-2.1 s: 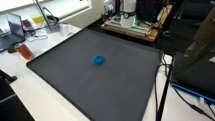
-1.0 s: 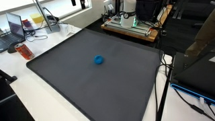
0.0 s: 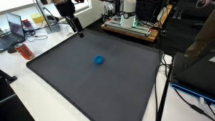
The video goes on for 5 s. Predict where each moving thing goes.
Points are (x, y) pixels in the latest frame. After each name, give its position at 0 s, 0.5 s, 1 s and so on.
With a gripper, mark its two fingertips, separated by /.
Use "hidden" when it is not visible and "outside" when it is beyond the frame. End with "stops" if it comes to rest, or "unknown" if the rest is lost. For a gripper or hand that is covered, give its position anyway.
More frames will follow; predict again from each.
gripper: (76, 32)/(82, 37) (81, 39)/(86, 44) (86, 42)/(88, 48) (89, 45)/(90, 51) (89, 47)/(90, 54) (88, 46)/(93, 52) (86, 47)/(93, 54) (85, 48)/(95, 55) (88, 50)/(99, 57) (88, 54)/(101, 60) (92, 56)/(106, 62)

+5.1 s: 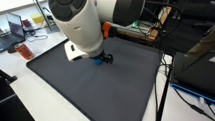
gripper: (92, 56)/(106, 62) (96, 55)/(111, 60) (96, 57)/(112, 61) (100, 60)/(116, 62) (102, 56)/(118, 56) (105, 48)/(119, 47) (109, 46)/(123, 46) (113, 41)/(128, 41) (115, 33)/(130, 34) (108, 29)/(123, 31) (102, 29)/(115, 31)

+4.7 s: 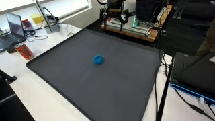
gripper: (106, 29)/(120, 31) (100, 28)/(114, 31) (96, 28)/(109, 30) (94, 30)/(105, 33) (94, 37)/(104, 42) (97, 44)/(106, 49) (96, 50)/(107, 54) (97, 53)/(106, 57) (99, 56)/(104, 58) (100, 57)/(102, 58) (97, 53)/(103, 56)

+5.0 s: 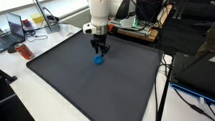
gripper: (97, 53)/(103, 56) (97, 41)/(108, 46) (98, 34)/(110, 38) (96, 28)/(109, 32) (90, 30)/(102, 37) (82, 33)/(94, 41) (79, 41)/(89, 49) (84, 44)/(91, 51) (83, 44)/(87, 51) (85, 41)/(88, 49) (85, 40)/(88, 48)

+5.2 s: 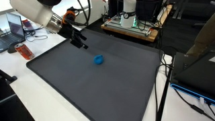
gripper: (86, 40)/(87, 48) (88, 41)/(86, 48) (92, 40)/(87, 47) (97, 37)/(91, 43) (98, 39)/(94, 44) (93, 38)/(92, 44) (91, 36)/(94, 42) (93, 34)/(99, 41) (91, 34)/(101, 41) (96, 32)/(109, 39) (100, 37)/(114, 42)

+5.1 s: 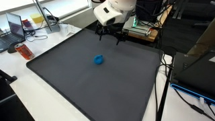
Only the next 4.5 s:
gripper: (101, 40)/(116, 44) (102, 47)/(117, 51) (105, 53)/(120, 57) (102, 50)/(117, 56) (93, 33)/(106, 39) (98, 28)/(108, 32) (102, 29)/(110, 32) (100, 37)/(107, 41) (97, 43)/(102, 47) (96, 50)/(100, 54)

